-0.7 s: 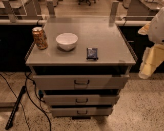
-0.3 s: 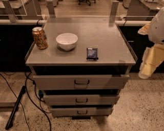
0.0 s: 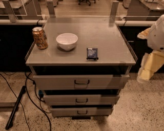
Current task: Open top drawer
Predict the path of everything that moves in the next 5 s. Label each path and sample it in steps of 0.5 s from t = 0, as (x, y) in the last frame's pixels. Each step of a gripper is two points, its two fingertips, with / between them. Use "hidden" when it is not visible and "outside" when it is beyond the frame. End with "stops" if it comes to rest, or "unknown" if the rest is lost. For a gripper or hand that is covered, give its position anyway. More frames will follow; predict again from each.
robot gripper: (138, 36)/(141, 81) (134, 46)/(137, 89) (130, 57)/(132, 97) (125, 68)/(126, 106) (124, 73)/(124, 110) (122, 75)/(121, 110) (119, 74)/(118, 109) (116, 72)/(115, 106) (112, 70)/(112, 103) (111, 69)/(111, 101) (111, 68)/(110, 99)

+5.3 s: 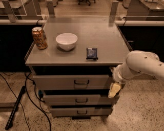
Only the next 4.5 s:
grey top drawer: (81, 82) (81, 82) (81, 82) (81, 82) (81, 82) (81, 84) (81, 85) (81, 86) (81, 87) (81, 88)
robot gripper: (110, 68)/(110, 97) (110, 69)/(110, 97) (110, 70)/(110, 98) (110, 71)/(110, 98) (110, 71)/(110, 98) (112, 73)/(112, 100) (112, 74)/(114, 102) (112, 77)/(116, 104) (112, 79)/(118, 105) (113, 81)/(121, 107)

